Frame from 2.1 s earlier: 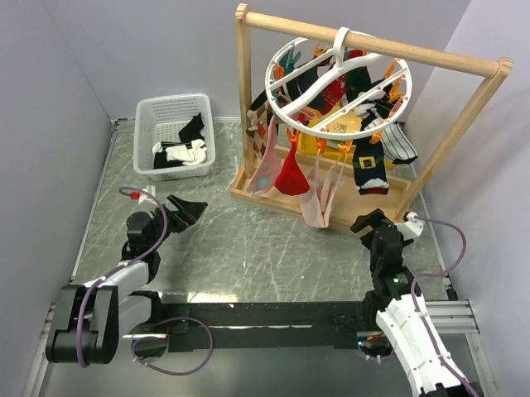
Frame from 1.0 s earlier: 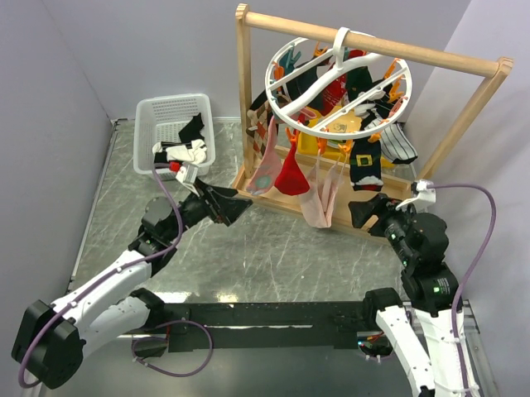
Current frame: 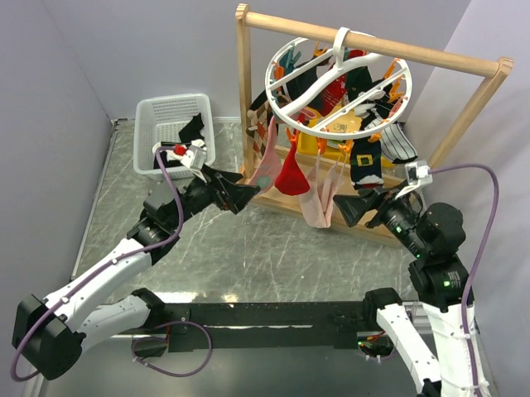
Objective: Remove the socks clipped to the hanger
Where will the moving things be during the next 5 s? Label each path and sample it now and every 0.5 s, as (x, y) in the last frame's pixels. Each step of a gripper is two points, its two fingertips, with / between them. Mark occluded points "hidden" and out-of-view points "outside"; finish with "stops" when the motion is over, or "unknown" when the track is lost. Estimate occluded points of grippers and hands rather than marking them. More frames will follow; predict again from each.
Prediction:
red sock: (291, 174) (291, 174) (291, 174) (291, 174) (291, 174) hidden (295, 181) (295, 181) hidden hidden (253, 172)
robot's left gripper: (241, 175)/(259, 186) (243, 174)/(260, 185) (250, 174)/(266, 188) (272, 170)/(286, 185) (286, 170)/(291, 175) (291, 176)/(291, 176) (293, 181)/(293, 181) (291, 181)/(291, 181) (291, 183)/(291, 183) (292, 184)/(292, 184) (250, 163)/(250, 163)
robot's right gripper: (334, 193)/(357, 188) (295, 182)/(324, 175) (277, 150)/(315, 147) (261, 136)/(299, 136) (267, 137)/(304, 138) (276, 133)/(309, 135) (276, 134)/(309, 137) (277, 140)/(309, 145) (279, 132)/(301, 136) (293, 126)/(300, 127) (292, 137)/(325, 142)

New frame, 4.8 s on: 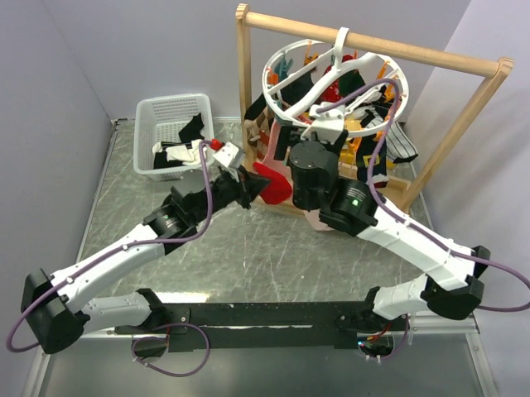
red sock: (273, 184) (210, 144) (188, 131) hidden (188, 141) stops
pink sock with teal spots: (272, 160) (268, 176) (278, 175) (265, 172) (272, 172) (270, 170) (267, 168) (270, 164) (267, 170) (264, 166) (268, 182)
brown argyle sock: (258, 136) (257, 141) (262, 141) (258, 137) (260, 138) (260, 138) (260, 137) (260, 135) (262, 135) (267, 133) (270, 139)
dark sock with yellow buckle: (372, 160) (376, 151) (378, 155) (374, 156) (374, 156) (374, 157) (373, 158) (372, 159) (372, 159) (371, 159) hidden
black and white striped sock: (398, 141) (393, 127) (398, 131) (398, 133) (398, 132) (398, 132) (399, 135) (399, 135) (399, 136) (400, 138) (380, 119)
dark green sock: (298, 88) (293, 89) (296, 90) (299, 89) (299, 89) (299, 89) (300, 88) (301, 88) (301, 88) (304, 87) (282, 90)
red patterned sock: (331, 86) (318, 72) (322, 83) (326, 84) (326, 84) (325, 84) (328, 85) (329, 85) (330, 85) (332, 85) (313, 84)
robot's left gripper: (268, 178)/(268, 178) (204, 134)/(204, 134) (179, 116)/(190, 113) (204, 132)/(224, 131) (243, 144)/(257, 156) (273, 142)/(285, 155) (282, 141)/(282, 141) (270, 141)/(283, 152) (264, 130)/(281, 141) (277, 138)/(277, 138) (282, 150)/(282, 150)
robot's right gripper: (287, 132)/(321, 137) (300, 157)/(333, 160) (324, 180)/(355, 181) (326, 182)/(358, 183) (331, 181)/(362, 181) (335, 181)/(366, 181) (337, 180)/(368, 181) (340, 179)/(370, 180) (340, 179)/(371, 180) (338, 177)/(368, 176) (305, 160)/(334, 154)

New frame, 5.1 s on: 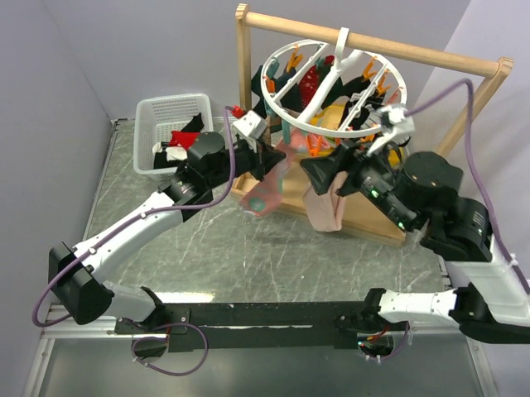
pink sock with teal spots: (268, 184) (281, 192) (285, 195) (284, 196) (293, 185) (295, 189) (295, 189) (299, 189) (300, 197) stops
brown argyle sock: (271, 141) hidden (284, 149) (284, 149) (280, 146) (284, 148) (286, 151) (280, 151) (265, 151) (270, 149) (265, 147)
long black sock: (261, 112) (263, 122) (263, 127) (264, 130) (264, 128) (268, 129) (269, 133) (266, 133) (263, 130) stops
pale pink sock: (327, 201) (352, 196) (350, 194) (352, 194) (343, 188) (352, 185) (351, 185) (349, 185) (348, 191) stops
black and white striped sock: (377, 116) (366, 103) (372, 106) (378, 108) (374, 101) (363, 87) (358, 83) (365, 91) (377, 103) (383, 105) (383, 106)
dark green sock: (278, 90) (272, 93) (268, 94) (267, 94) (267, 89) (267, 91) (266, 95) (267, 93) (267, 90) stops
red patterned sock: (310, 84) (305, 87) (305, 88) (307, 88) (305, 80) (302, 77) (298, 76) (301, 77) (302, 78) (308, 81) (311, 77)
robot's left gripper: (285, 154)/(285, 154) (301, 164)/(301, 164) (307, 165)/(307, 165) (304, 165)/(304, 166) (291, 163)/(309, 178) (282, 157)/(303, 171) (299, 176)/(300, 177) (310, 181)/(310, 181) (302, 183)/(302, 183) (299, 180)/(299, 180) (304, 185)/(304, 185)
robot's right gripper: (299, 158)/(328, 152) (287, 165)/(315, 159) (290, 145)/(320, 144) (298, 140)/(325, 139) (306, 138)/(332, 139) (316, 137)/(343, 138) (325, 138)/(353, 140) (312, 141)/(340, 142) (293, 135)/(322, 139) (289, 131)/(314, 139) (278, 123)/(302, 133)

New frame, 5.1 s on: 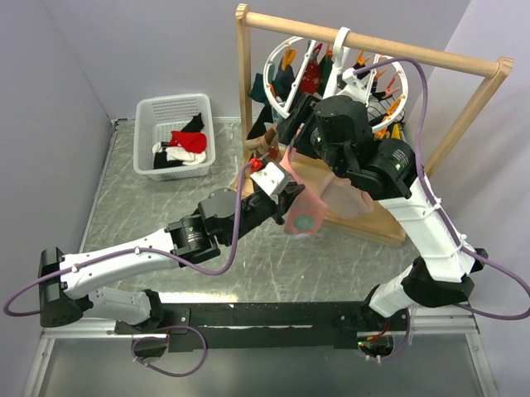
pink sock with teal spots: (302, 199) (304, 203) (284, 187) (255, 177) (224, 174) (205, 141) hidden hidden (198, 134) stops
brown argyle sock: (263, 146) (276, 150) (280, 151) (286, 154) (289, 162) (295, 166) (294, 164) stops
long black sock: (259, 128) (259, 136) (262, 134) (265, 140) (267, 157) (269, 165) (269, 162) (269, 160) (271, 162) (271, 161) hidden
pale pink sock: (347, 192) (345, 190) (347, 186) (349, 182) (357, 183) (354, 182) stops
black and white striped sock: (383, 107) (380, 102) (377, 99) (371, 94) (358, 89) (359, 97) stops
dark green sock: (268, 86) (268, 87) (268, 88) (267, 94) (264, 109) (260, 116) stops
red patterned sock: (311, 75) (305, 75) (303, 74) (299, 76) (289, 84) (285, 86) (287, 87) stops
robot's left gripper: (304, 185)/(304, 185) (306, 188)/(306, 188) (305, 188)/(305, 188) (250, 183)/(250, 183) (218, 152)/(218, 152) (177, 111)/(177, 111) (171, 116)/(189, 110) (216, 130)/(243, 132) (243, 144)/(264, 157) (281, 160)/(298, 178) (283, 153)/(304, 169)
robot's right gripper: (278, 125)/(302, 135) (286, 129)/(301, 134) (294, 131)/(302, 133) (300, 132)/(308, 134) (301, 138)/(330, 144) (338, 158)/(369, 163) (351, 166)/(381, 170) (335, 166)/(366, 167) stops

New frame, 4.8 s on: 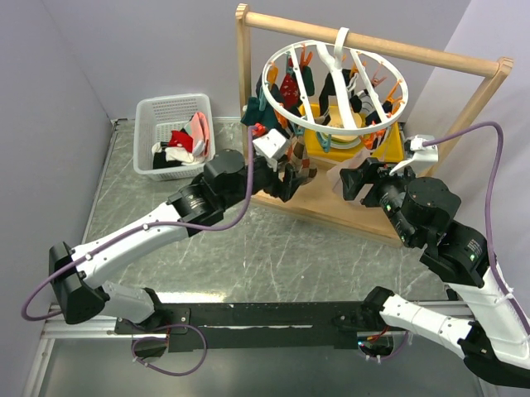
brown argyle sock: (300, 160) (292, 163) (285, 159) (291, 168) (298, 173) (301, 174) (302, 178) (292, 191) (277, 201) (229, 184) (200, 164)
long black sock: hidden hidden hidden hidden hidden hidden hidden hidden (280, 161) (298, 169) (305, 173)
pale pink sock: (354, 179) (355, 179) (353, 178) (356, 184) (358, 180) hidden hidden hidden (379, 162) hidden (358, 159)
dark sock with yellow buckle: (378, 114) (378, 114) (378, 114) (378, 115) (382, 110) (377, 109) (375, 109) (374, 108) (372, 107) (365, 104) (361, 103)
black and white striped sock: (360, 97) (360, 97) (360, 96) (359, 98) hidden hidden hidden hidden hidden (335, 88) (335, 88)
dark green sock: (262, 116) (262, 114) (261, 112) (260, 113) (261, 113) (261, 113) (262, 115) (264, 120) (267, 127) (276, 141) (280, 146)
red patterned sock: (289, 87) (290, 87) (291, 86) (289, 86) (287, 85) (287, 85) (285, 85) (283, 88) (282, 91) hidden (262, 120)
robot's left gripper: (287, 156)/(307, 175) (274, 148)/(300, 165) (287, 161)/(287, 162) (291, 167)/(291, 167) (295, 170)/(296, 170) (298, 171)/(298, 171) (301, 170)/(301, 170) (298, 174)/(299, 174) (275, 203)/(275, 203) (221, 177)/(221, 177) (192, 155)/(192, 155)
robot's right gripper: (339, 167)/(369, 168) (338, 168)/(368, 169) (339, 168)/(369, 169) (322, 142)/(349, 143) (279, 137)/(307, 137) (286, 133)/(313, 135) (286, 135)/(311, 138) (295, 129)/(306, 131) (304, 131)/(316, 133) (320, 136)/(335, 139) (337, 146)/(360, 151)

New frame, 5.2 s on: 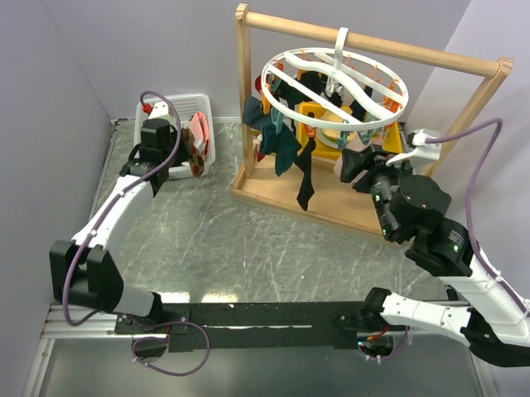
brown argyle sock: (193, 154) (191, 134) hidden (173, 143) stops
long black sock: (306, 174) (294, 174) (294, 170) (297, 173) (297, 172) (298, 173) (300, 177) (301, 181) (302, 185) (298, 191) (292, 196)
dark sock with yellow buckle: (361, 103) (372, 103) (369, 103) (366, 101) (366, 101) (367, 101) (366, 104) (363, 106) hidden (365, 102) hidden
robot's left gripper: (188, 145)/(189, 145) (181, 116)/(181, 116) (199, 133)/(226, 131) (236, 141)/(260, 153) (279, 157)/(302, 177) (296, 154)/(304, 160) (307, 166)/(307, 166) (309, 169)/(309, 169) (307, 171)/(308, 171) (309, 174)/(309, 174) (280, 194)/(281, 195)
robot's right gripper: (345, 148)/(369, 153) (364, 165)/(387, 170) (349, 169)/(376, 170) (351, 164)/(383, 163) (345, 162)/(377, 160) (343, 160)/(374, 159) (307, 143)/(336, 141) (294, 139)/(322, 136) (286, 137)/(313, 134) (294, 129)/(309, 129) (298, 134)/(312, 133)

